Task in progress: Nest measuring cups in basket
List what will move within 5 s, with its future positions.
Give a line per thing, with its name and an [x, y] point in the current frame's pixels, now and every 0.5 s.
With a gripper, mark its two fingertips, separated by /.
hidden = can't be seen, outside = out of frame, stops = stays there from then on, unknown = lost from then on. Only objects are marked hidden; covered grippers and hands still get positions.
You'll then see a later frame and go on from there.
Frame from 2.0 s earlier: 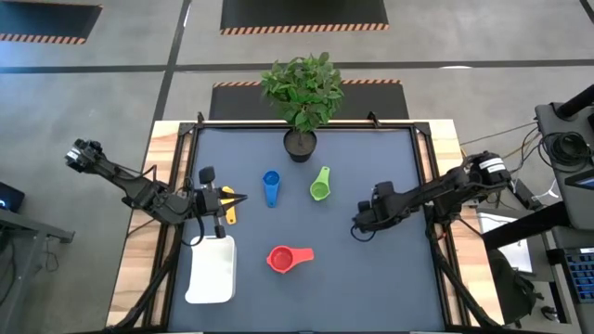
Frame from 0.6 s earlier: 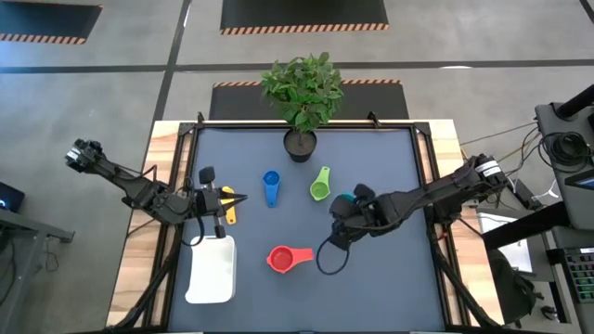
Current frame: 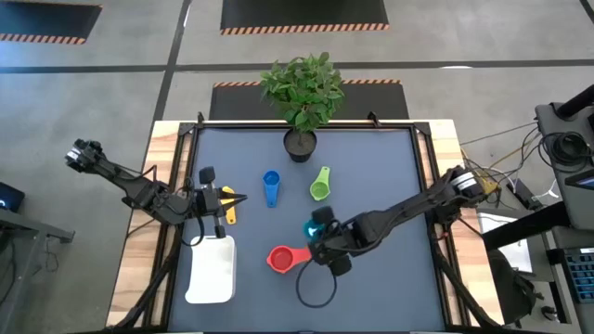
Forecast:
teal measuring cup: [321, 228] [300, 244] [292, 255] stops
robot's right gripper: [315, 242]/[315, 242] [299, 259]/[299, 259] [292, 269]/[292, 269] [286, 264]/[286, 264] [285, 267]/[285, 267] [286, 268]/[286, 268] [285, 268]/[285, 268] [285, 268]/[285, 268] [285, 267]/[283, 264] [283, 268]/[280, 263] [293, 250]/[292, 249]

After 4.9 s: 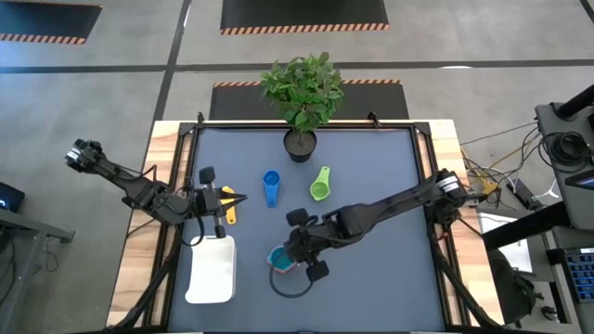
green measuring cup: [320, 186] [320, 186] [320, 186] [320, 186] [320, 186] [321, 183] [322, 181] [324, 180] [327, 181] [319, 190] [309, 208]
robot's right gripper: [290, 252]/[289, 250] [300, 248]/[300, 248] [313, 229]/[313, 229] [310, 210]/[310, 210] [317, 192]/[317, 192] [318, 206]/[317, 198] [317, 204]/[317, 197] [319, 194]/[319, 187] [320, 194]/[320, 191] [309, 202]/[309, 202] [292, 226]/[292, 226]

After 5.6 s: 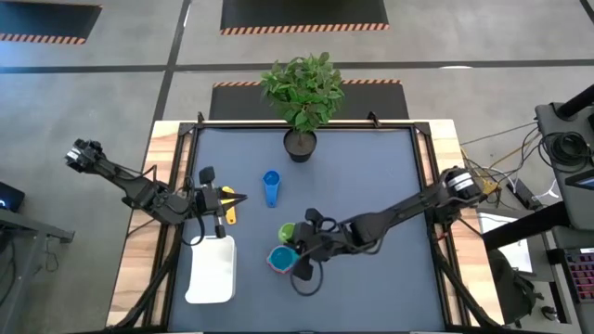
green measuring cup: [296, 229] [293, 238] [288, 247] [286, 252] [286, 253] stops
robot's right gripper: [284, 243]/[284, 242] [280, 248]/[280, 248] [279, 260]/[279, 260] [280, 264]/[280, 263] [278, 265]/[279, 264] [280, 266]/[282, 261] [293, 239]/[293, 239] [296, 231]/[296, 231] [297, 238]/[297, 238] [298, 246]/[298, 246] [299, 247]/[299, 247]

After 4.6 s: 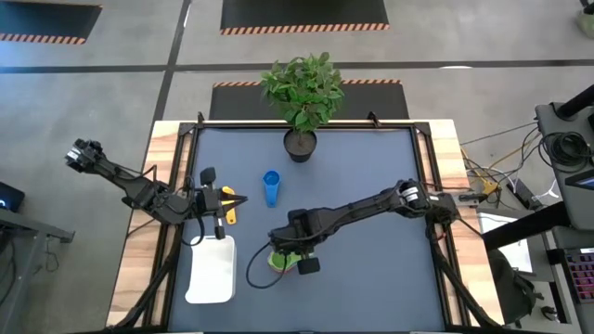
robot's left gripper: [247, 198]/[247, 198] [247, 198]/[247, 198] [247, 198]/[247, 198] [247, 198]/[247, 198] [249, 199]/[249, 199] [260, 202]/[260, 202] [268, 188]/[268, 188] [270, 179]/[270, 179] [266, 168]/[269, 175] stops
robot's right gripper: [298, 247]/[298, 247] [300, 247]/[300, 247] [298, 236]/[298, 236] [305, 230]/[305, 230] [309, 221]/[309, 221] [316, 213]/[316, 213] stops

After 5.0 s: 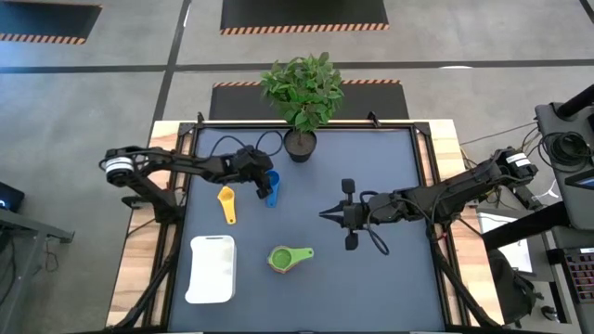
blue measuring cup: [271, 186] [269, 187] [269, 197] [271, 214] [273, 236] [277, 261] [277, 264] [275, 264] [274, 264] [275, 265] [278, 268]
robot's left gripper: [268, 168]/[271, 174] [268, 171]/[270, 176] [269, 166]/[269, 166] [277, 178]/[277, 178] [285, 230]/[285, 230] [291, 250]/[291, 250] [292, 250]/[291, 253] [292, 249]/[290, 253] [263, 258]/[263, 259] [260, 260]/[260, 260] [265, 270]/[265, 270]

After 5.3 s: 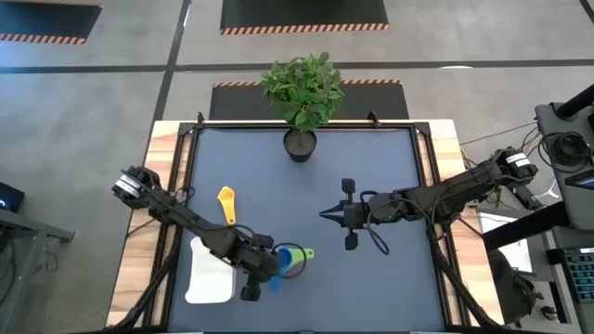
robot's left gripper: [269, 277]/[269, 277] [279, 280]/[279, 280] [266, 279]/[266, 279] [269, 283]/[269, 283] [277, 283]/[277, 283] [266, 284]/[266, 284] [277, 291]/[277, 291] [291, 283]/[291, 283] [292, 276]/[292, 276] [295, 256]/[295, 256] [296, 238]/[296, 238]
robot's right gripper: [319, 214]/[319, 214] [319, 214]/[319, 214] [321, 219]/[321, 219] [314, 228]/[314, 228] [305, 240]/[305, 240] [305, 244]/[305, 244] [304, 242]/[304, 242] [304, 242]/[304, 242] [304, 239]/[304, 239] [312, 251]/[312, 251] [310, 282]/[310, 282]

